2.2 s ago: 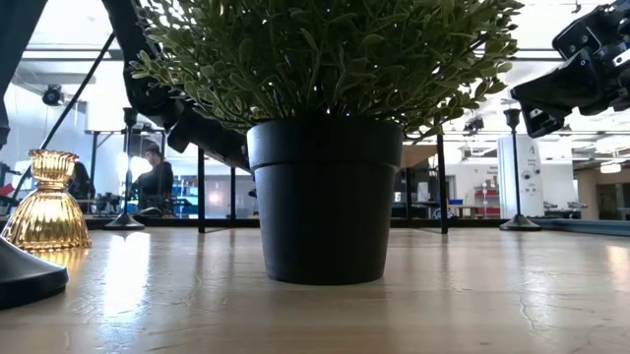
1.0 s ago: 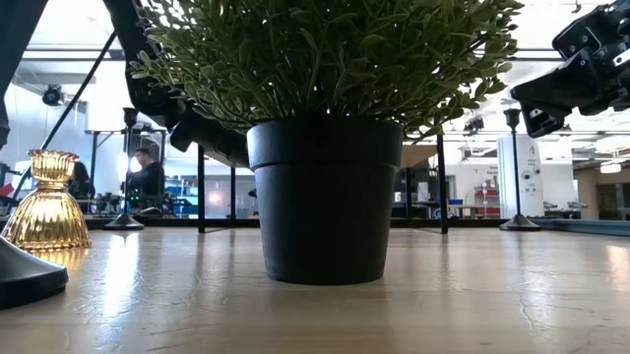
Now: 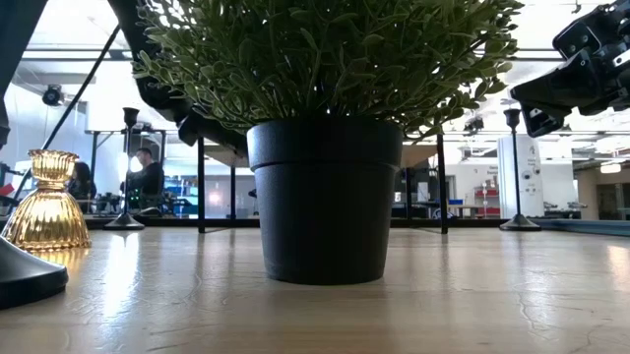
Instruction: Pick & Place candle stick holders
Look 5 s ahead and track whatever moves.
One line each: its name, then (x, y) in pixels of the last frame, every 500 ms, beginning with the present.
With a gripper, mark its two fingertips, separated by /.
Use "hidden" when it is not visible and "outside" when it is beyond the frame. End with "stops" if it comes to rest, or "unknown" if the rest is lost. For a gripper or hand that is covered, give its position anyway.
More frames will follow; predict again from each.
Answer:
left gripper: (282, 173)/(289, 171) (285, 176)/(293, 174) (286, 159)/(294, 157) (287, 137)/(295, 135) (294, 118)/(302, 116) (303, 104)/(310, 102) (311, 109)/(318, 107) (315, 113)/(323, 111) (315, 113)/(323, 111) (312, 114)/(326, 111) (306, 112)/(326, 108)

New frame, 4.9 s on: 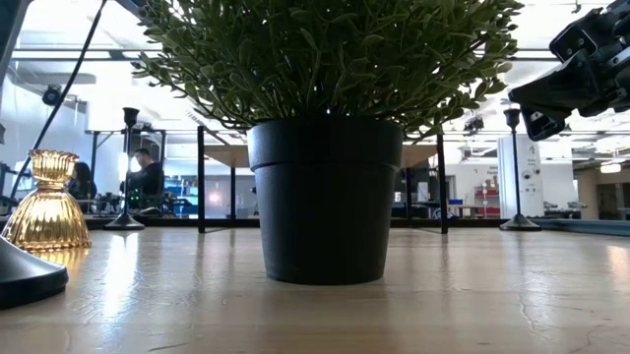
gold ribbed candle holder: (47, 201) (47, 201) (47, 201) (47, 201) (47, 201) (47, 201) (47, 201) (66, 201) (114, 201) (139, 202) (147, 202)
left gripper: (309, 114)/(329, 110) (295, 103)/(317, 99) (233, 67)/(260, 65) (170, 32)/(203, 31) (85, 86)/(115, 84) (0, 161)/(26, 155) (0, 206)/(55, 189) (27, 222)/(92, 198) (95, 207)/(126, 195) (132, 198)/(150, 193) (152, 193)/(166, 198)

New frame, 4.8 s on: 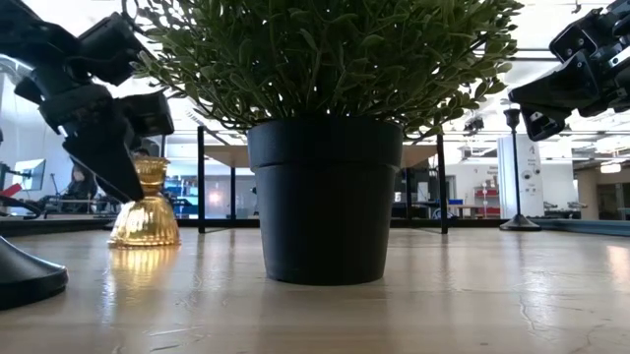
gold ribbed candle holder: (146, 202) (148, 202) (149, 201) (150, 200) (155, 195) (215, 141) hidden hidden hidden hidden hidden
left gripper: (143, 200)/(157, 193) (166, 182)/(178, 206) (167, 188)/(179, 206) (168, 194)/(179, 205) (186, 195)/(186, 195) (236, 132)/(239, 128) (270, 82)/(276, 79) (282, 83)/(288, 80) (289, 95)/(295, 92) (293, 108)/(299, 105) (293, 110)/(299, 107)

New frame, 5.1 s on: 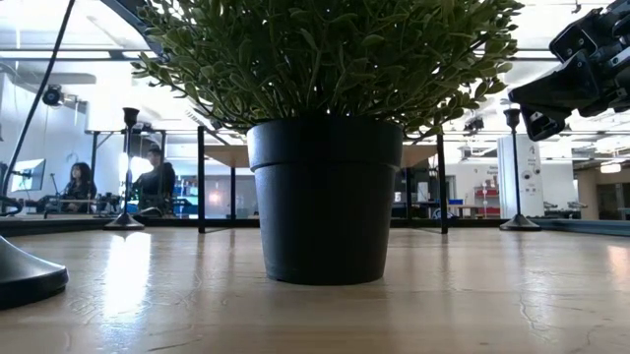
tall black candlestick holder: (127, 169) (127, 169) (127, 169) (127, 169) (127, 169) (127, 169) (127, 169) (127, 169) (128, 169) (139, 148) (177, 49)
left gripper: (293, 110)/(299, 107) (287, 113)/(307, 107) (276, 107)/(300, 102) (245, 88)/(271, 85) (196, 76)/(225, 73) (136, 85)/(166, 82) (100, 119)/(124, 113) (114, 163)/(141, 161) (121, 167)/(147, 169) (140, 146)/(150, 147) (173, 47)/(182, 47)

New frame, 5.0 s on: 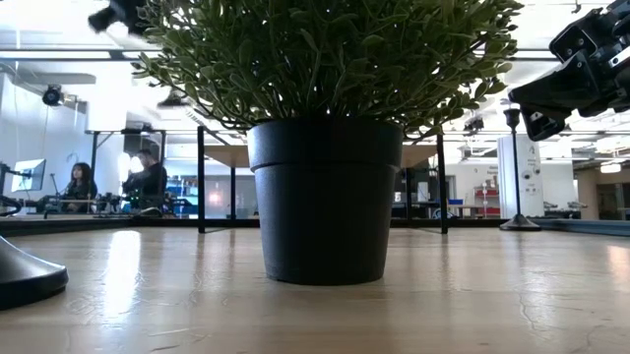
tall black candlestick holder: (177, 49) hidden hidden (234, 87) (236, 90) stops
left gripper: (173, 47)/(182, 47) (209, 29)/(217, 29) (226, 49)/(234, 49) (230, 72)/(238, 72) (232, 85)/(240, 85) (233, 88)/(241, 88) (230, 88)/(238, 88) (230, 89)/(238, 89) (230, 89)/(242, 89) (227, 89)/(246, 89) (219, 79)/(240, 78)

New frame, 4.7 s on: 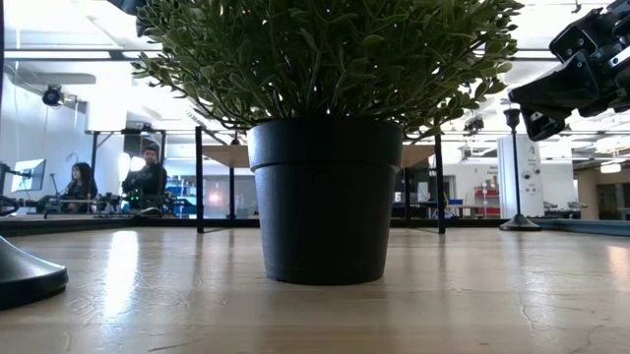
left gripper: (226, 89)/(247, 89) (214, 72)/(236, 70) (202, 54)/(224, 51) (175, 17)/(193, 13) (160, 21)/(168, 3) (163, 41)/(158, 10) (164, 56)/(160, 27) (163, 68)/(164, 43) (163, 74)/(166, 47) (163, 76)/(169, 50) (163, 76)/(169, 51)
right gripper: (509, 96)/(511, 92) (508, 96)/(510, 92) (508, 95)/(510, 91) (504, 93)/(506, 89) (501, 75)/(503, 67) (502, 71)/(503, 60) (503, 87)/(499, 72) (508, 107)/(496, 90) (528, 125)/(507, 120) (529, 140)/(503, 141) (522, 150)/(496, 150)

